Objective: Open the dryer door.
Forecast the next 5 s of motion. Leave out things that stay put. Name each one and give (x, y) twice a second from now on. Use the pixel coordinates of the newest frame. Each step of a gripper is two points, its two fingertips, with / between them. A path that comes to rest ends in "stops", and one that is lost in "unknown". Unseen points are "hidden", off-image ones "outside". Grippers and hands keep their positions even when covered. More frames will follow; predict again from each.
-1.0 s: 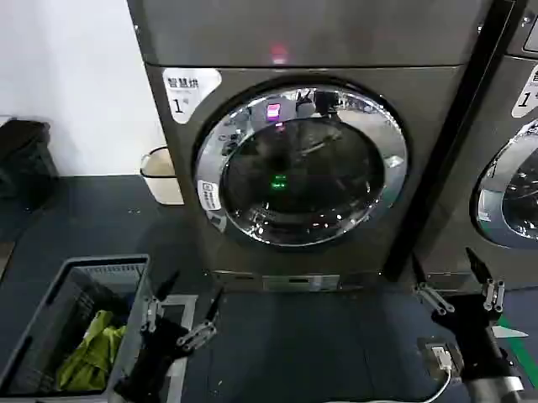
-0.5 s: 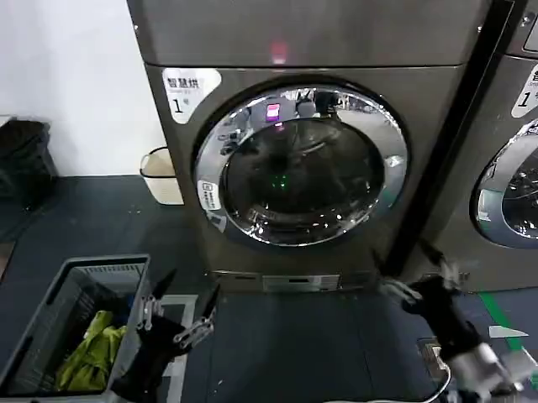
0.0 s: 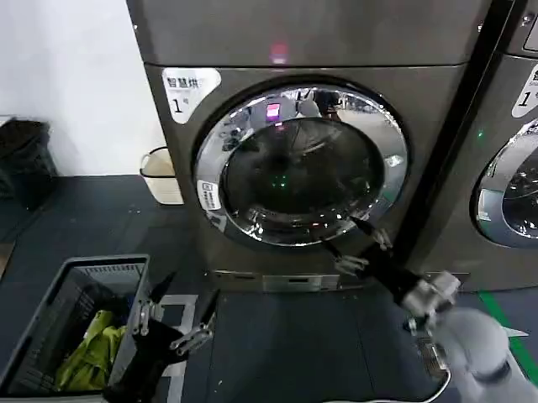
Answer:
round glass dryer door with chrome rim: (301, 167) (301, 167) (302, 167) (302, 166) (302, 169) (302, 181) (307, 200) (314, 212) (320, 223) (329, 230) (376, 257)
left gripper: (175, 272)/(219, 290) (174, 278)/(217, 296) (177, 280)/(219, 297) (179, 282)/(221, 299) (173, 279)/(214, 296) (145, 268)/(185, 280) (128, 250)/(162, 260) (141, 226)/(169, 240) (167, 212)/(191, 233) (243, 239)/(265, 277) (302, 259)/(323, 295)
right gripper: (320, 238)/(349, 217) (270, 228)/(301, 200) (242, 221)/(272, 194) (215, 215)/(243, 188) (197, 217)/(224, 188) (205, 250)/(225, 213) (233, 293)/(239, 248) (265, 312)/(266, 266) (311, 316)/(313, 271) (393, 269)/(420, 237) outside

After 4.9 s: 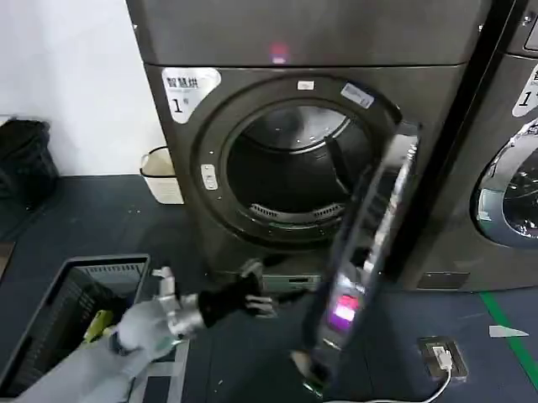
round glass dryer door with chrome rim: (361, 256) (434, 262) (466, 253) (489, 240) (497, 234) stops
left gripper: (288, 256)/(308, 290) (361, 273)/(381, 314) (409, 268)/(433, 310) (451, 258)/(478, 298) (417, 254)/(443, 293) (331, 254)/(353, 292) (245, 254)/(263, 291) (180, 270)/(186, 305) (130, 295)/(116, 330) (97, 301)/(86, 334) (94, 302)/(82, 336)

